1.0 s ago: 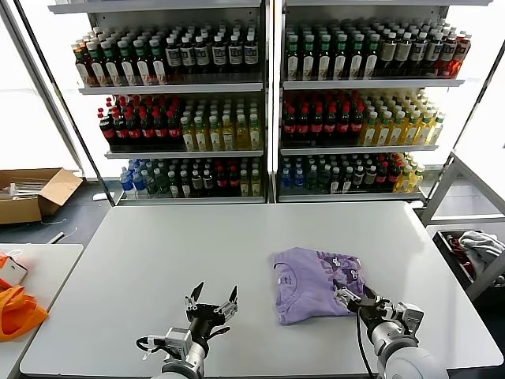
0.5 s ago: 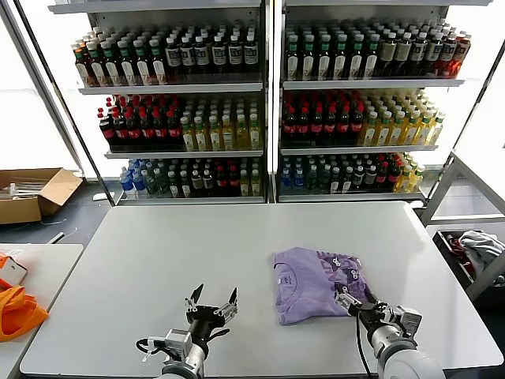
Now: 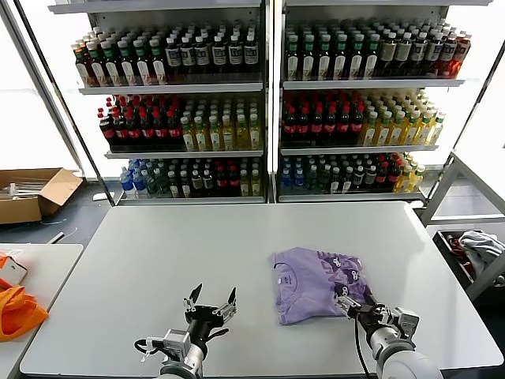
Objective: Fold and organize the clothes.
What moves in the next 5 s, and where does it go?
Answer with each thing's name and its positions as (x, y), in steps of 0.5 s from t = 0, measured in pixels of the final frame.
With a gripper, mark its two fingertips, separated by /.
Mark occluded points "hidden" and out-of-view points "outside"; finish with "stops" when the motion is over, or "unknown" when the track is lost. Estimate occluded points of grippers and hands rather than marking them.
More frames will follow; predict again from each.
robot's left gripper: (204, 284)/(235, 288) (204, 285)/(236, 288) (201, 288)/(233, 291) (195, 290)/(228, 292) (197, 291)/(229, 293) (196, 287)/(229, 290) (191, 268)/(225, 269) (182, 258)/(216, 260) (179, 259)/(215, 262) stops
robot's right gripper: (363, 297)/(333, 291) (367, 294)/(338, 287) (350, 253)/(320, 252) (319, 247)/(291, 250) (318, 256)/(291, 261) (328, 237)/(299, 241) (387, 239)/(352, 240) (419, 259)/(382, 257) (424, 261)/(386, 258) stops

